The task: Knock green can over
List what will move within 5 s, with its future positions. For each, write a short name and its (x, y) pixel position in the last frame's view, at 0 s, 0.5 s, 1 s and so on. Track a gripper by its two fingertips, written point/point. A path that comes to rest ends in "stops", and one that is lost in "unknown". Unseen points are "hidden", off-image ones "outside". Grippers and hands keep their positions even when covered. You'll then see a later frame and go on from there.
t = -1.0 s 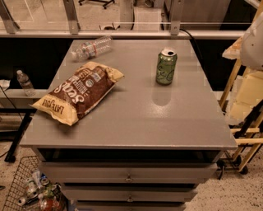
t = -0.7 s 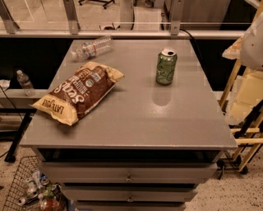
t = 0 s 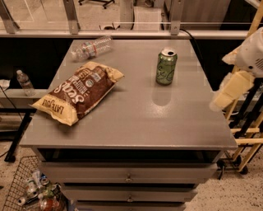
green soda can: (166, 67) (166, 67) (166, 67) (166, 67) (166, 67) (166, 67) (166, 67) (166, 67) (165, 68) (166, 64) (165, 60)
white gripper with yellow fingers: (214, 108)/(223, 60) (204, 100)/(221, 61) (199, 100)/(217, 63) (186, 88)/(206, 51) (176, 82)/(198, 47) (167, 81)/(190, 49) (161, 81)/(183, 51) (157, 79)/(176, 54) (156, 72)/(168, 59) (158, 69)/(169, 55) (158, 68)/(165, 51)

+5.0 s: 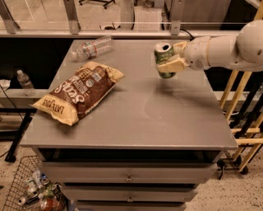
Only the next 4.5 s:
green soda can: (165, 60) (164, 66) (164, 75) (170, 83) (171, 86) (170, 86) (168, 86) stops
white gripper with yellow fingers: (158, 68)/(165, 51) (160, 77)/(161, 57) (164, 87)/(158, 66) (174, 94)/(162, 75) (178, 97)/(161, 76) (179, 98)/(157, 73) (181, 99)/(154, 70) (190, 98)/(150, 62) (191, 89)/(149, 48) (196, 85)/(156, 38)

